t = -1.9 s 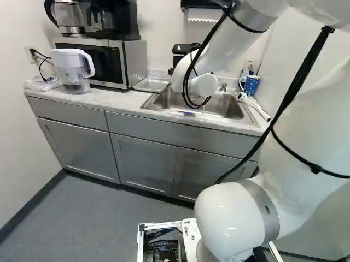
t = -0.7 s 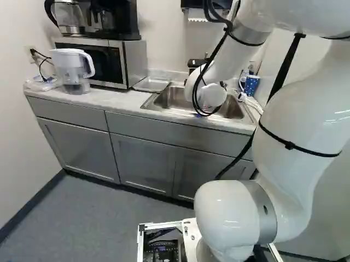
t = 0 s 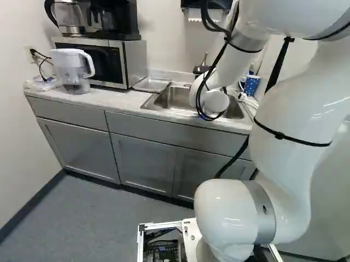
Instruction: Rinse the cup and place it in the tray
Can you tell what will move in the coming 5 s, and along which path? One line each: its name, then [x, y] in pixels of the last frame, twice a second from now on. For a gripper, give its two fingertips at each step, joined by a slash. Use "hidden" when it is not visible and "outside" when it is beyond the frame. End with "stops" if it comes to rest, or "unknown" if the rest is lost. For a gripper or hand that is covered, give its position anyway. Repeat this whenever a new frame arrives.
robot gripper: [194, 93]/[217, 95] [197, 97]/[220, 99] [198, 98]/[221, 100] [199, 98]/[221, 100] [199, 98]/[220, 100] [200, 98]/[219, 100] stops

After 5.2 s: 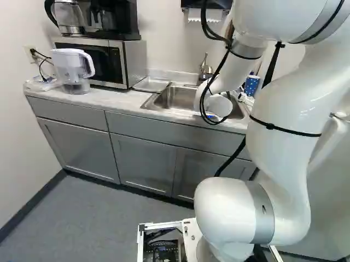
robot gripper: [202, 98]/[217, 100] [202, 98]/[217, 100] [201, 98]/[216, 100] [197, 97]/[211, 99] [190, 96]/[205, 97] [185, 92]/[199, 94] [183, 88]/[198, 89] [183, 83]/[198, 85] [182, 78]/[197, 80] [180, 73]/[196, 74] [179, 67]/[194, 68]

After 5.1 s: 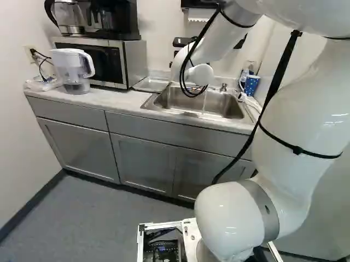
robot gripper: [179, 65]/[194, 67] [178, 62]/[193, 64] [178, 60]/[192, 66] [179, 58]/[190, 68] [179, 57]/[188, 69] [181, 56]/[186, 70] [183, 56]/[184, 71] [185, 56]/[182, 71] [186, 57]/[181, 71] stops

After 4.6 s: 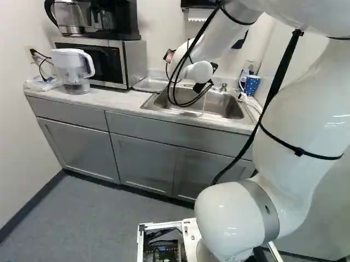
robot gripper: [188, 59]/[179, 71] [188, 59]/[179, 71] [188, 59]/[179, 71] [186, 57]/[181, 71] [185, 56]/[182, 71] [183, 56]/[184, 71] [181, 56]/[186, 70] [180, 57]/[188, 69] [178, 58]/[190, 68] [178, 60]/[192, 66] [178, 62]/[193, 64]

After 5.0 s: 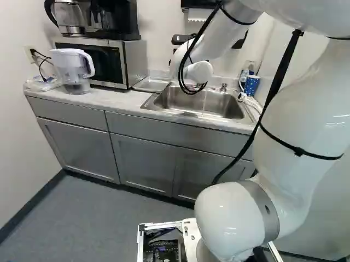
robot gripper: [178, 62]/[193, 64] [172, 65]/[186, 67] [166, 68]/[180, 70] [160, 71]/[173, 73] [154, 75]/[167, 76] [151, 77]/[163, 78] [150, 76]/[164, 77] [148, 74]/[166, 75] [147, 69]/[167, 70] [147, 64]/[167, 65] [148, 60]/[168, 61]

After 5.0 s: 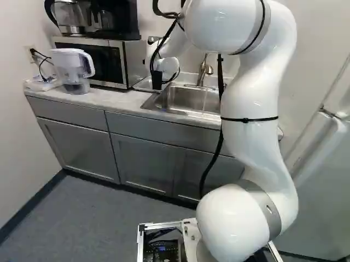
robot gripper: [148, 60]/[168, 61] [150, 55]/[170, 56] [153, 50]/[172, 51] [157, 46]/[177, 47] [162, 42]/[182, 43] [167, 39]/[187, 40] [173, 38]/[193, 39] [179, 37]/[199, 39] [185, 39]/[204, 41] [186, 42]/[205, 43] [186, 43]/[205, 44]

